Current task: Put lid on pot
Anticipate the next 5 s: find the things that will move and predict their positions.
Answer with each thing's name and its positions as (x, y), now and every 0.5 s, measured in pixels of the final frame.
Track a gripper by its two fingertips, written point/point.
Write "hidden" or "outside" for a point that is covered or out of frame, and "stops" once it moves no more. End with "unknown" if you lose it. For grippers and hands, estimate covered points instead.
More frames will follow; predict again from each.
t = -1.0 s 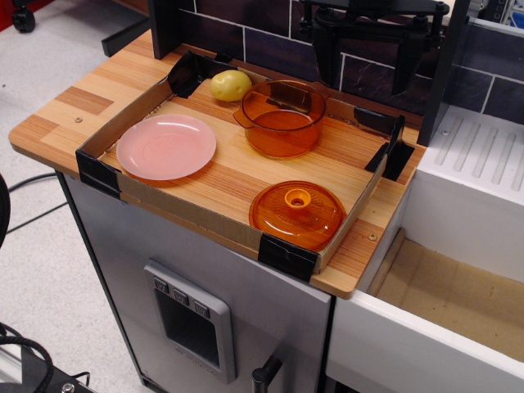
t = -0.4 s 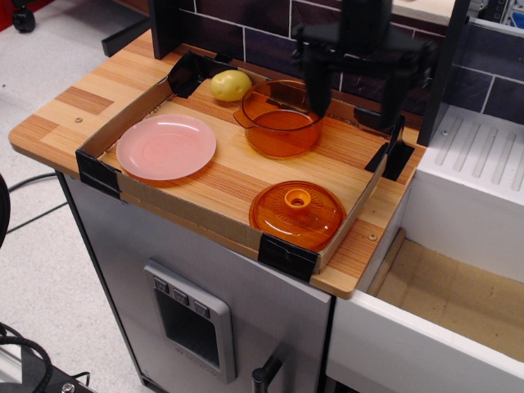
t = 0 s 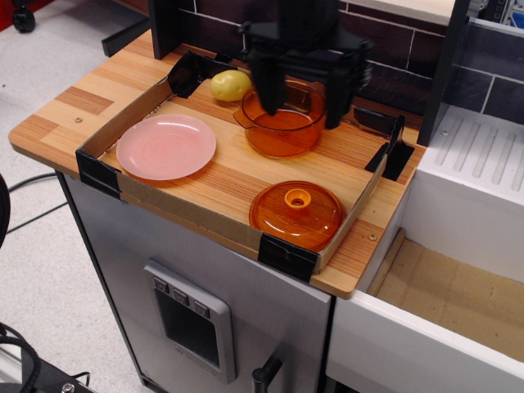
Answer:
orange transparent lid: (297, 214) (297, 214) (297, 214) (298, 214) (300, 214) (298, 196) (286, 130) (276, 81) (274, 95) (278, 102) (281, 104)
black robot gripper: (271, 114)/(332, 128) (256, 172)/(311, 192) (264, 195)/(316, 215) (270, 205)/(320, 224) (282, 210)/(309, 219) (280, 191)/(308, 199) (268, 124)/(296, 130) (258, 73)/(286, 78) (255, 88)/(283, 93) (261, 97)/(288, 102) (260, 101)/(310, 110)

